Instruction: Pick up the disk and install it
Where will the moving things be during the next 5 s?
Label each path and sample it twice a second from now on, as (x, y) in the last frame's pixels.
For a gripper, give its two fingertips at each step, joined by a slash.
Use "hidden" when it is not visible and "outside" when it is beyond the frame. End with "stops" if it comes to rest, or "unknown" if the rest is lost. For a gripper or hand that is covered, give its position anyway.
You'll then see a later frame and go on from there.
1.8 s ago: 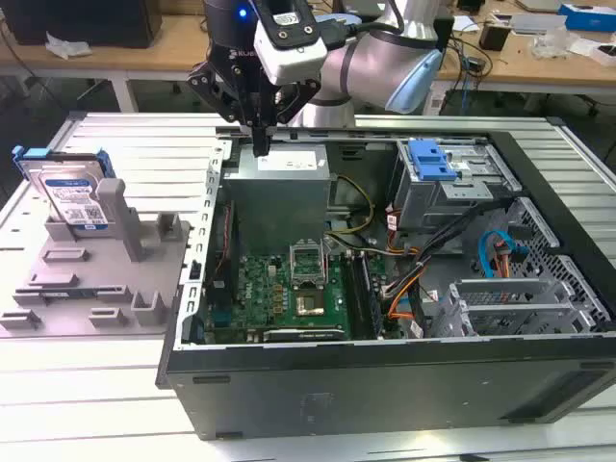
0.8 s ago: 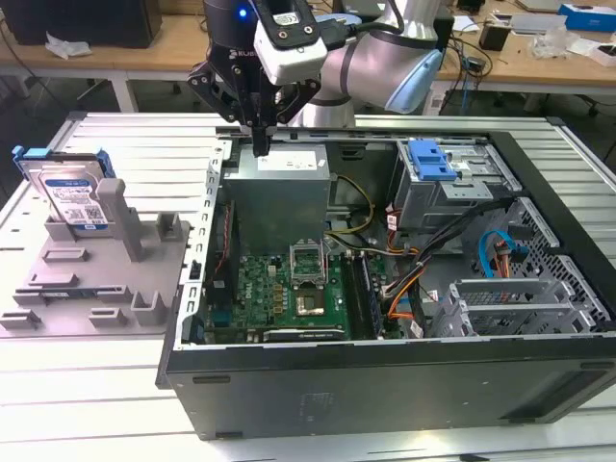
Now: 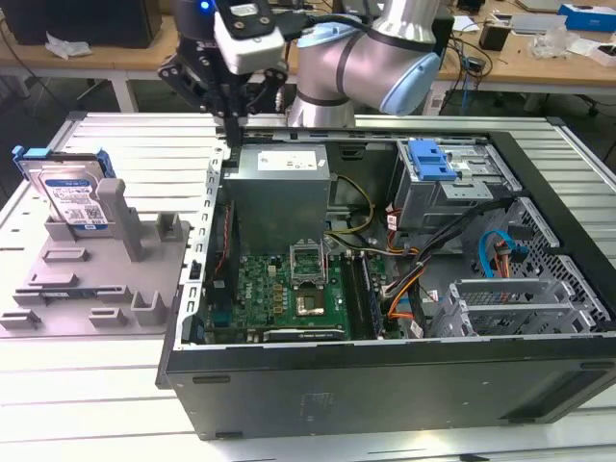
gripper: (243, 147)/(243, 147) (214, 141)/(214, 141) (195, 138)/(195, 138) (175, 134)/(175, 134) (159, 135)/(159, 135) (142, 136)/(141, 136) (125, 136)/(125, 136) (102, 136)/(102, 136) (90, 135)/(89, 135) (81, 133)/(81, 133) (81, 133)/(81, 133)

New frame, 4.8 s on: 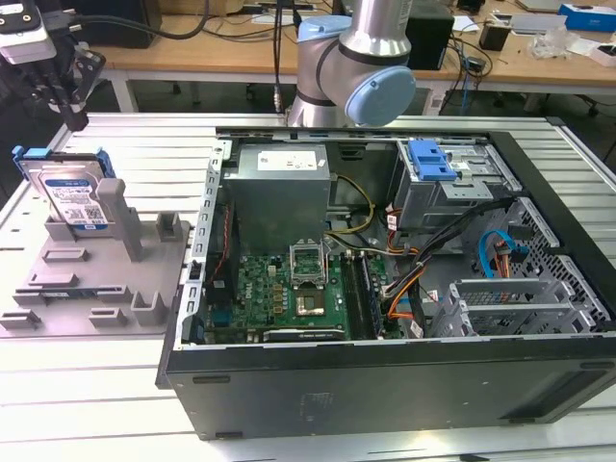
gripper: (81, 133)/(81, 133) (81, 133)/(81, 133) (81, 133)/(81, 133) (79, 133)/(79, 133) (78, 133)/(78, 133) (76, 133)/(76, 133) (86, 131)/(62, 136) (86, 130)/(60, 137) stops

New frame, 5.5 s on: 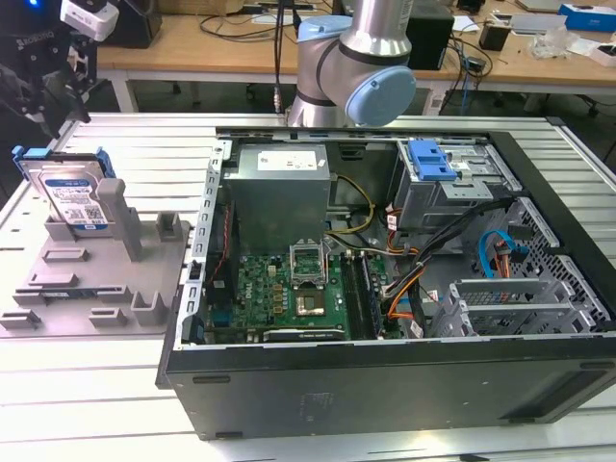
gripper: (83, 127)/(57, 141) (82, 126)/(58, 142) (80, 126)/(60, 143) (79, 127)/(62, 144) (78, 127)/(62, 144) (77, 127)/(64, 145) (76, 129)/(67, 146) (71, 131)/(62, 148) (62, 132)/(52, 150) stops

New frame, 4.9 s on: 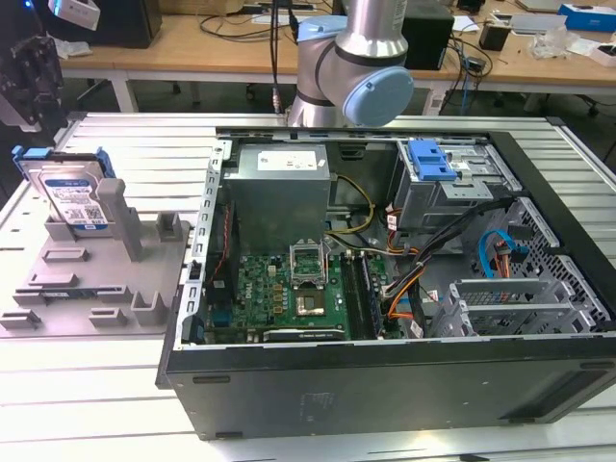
gripper: (61, 134)/(50, 152) (61, 134)/(50, 152) (59, 135)/(47, 153) (55, 137)/(44, 155) (53, 140)/(41, 157) (51, 142)/(39, 160) (50, 147)/(38, 165) (50, 150)/(38, 168) stops

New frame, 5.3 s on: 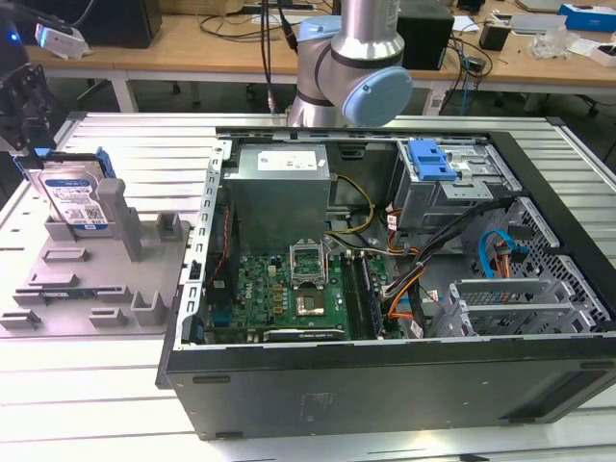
gripper: (50, 155)/(38, 174) (50, 157)/(39, 175) (51, 158)/(40, 176) (52, 159)/(40, 177) (52, 161)/(41, 180) (54, 163)/(43, 182) (55, 165)/(44, 183) (55, 169)/(47, 184) stops

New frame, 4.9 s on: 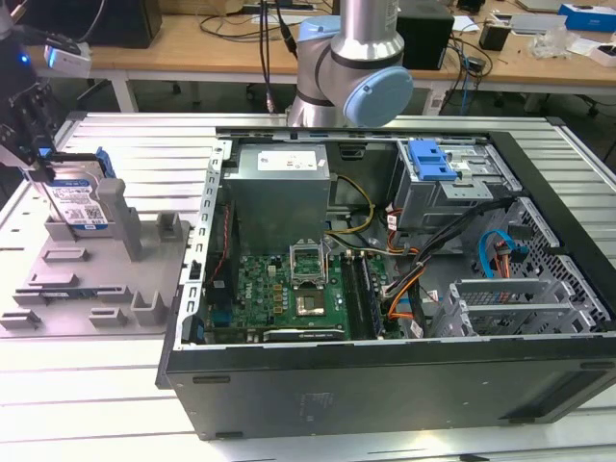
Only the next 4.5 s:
hard disk in blue caddy: (73, 193) (73, 193) (73, 193) (73, 193) (73, 193) (72, 188) (71, 183) (70, 178) (69, 173) (66, 164)
gripper: (57, 172)/(48, 186) (57, 172)/(49, 187) (56, 174)/(49, 186) (56, 174)/(49, 186) (56, 174)/(49, 186) (55, 170)/(47, 183) (53, 167)/(45, 179) (51, 161)/(43, 173) (47, 153)/(40, 165) (44, 144)/(36, 156)

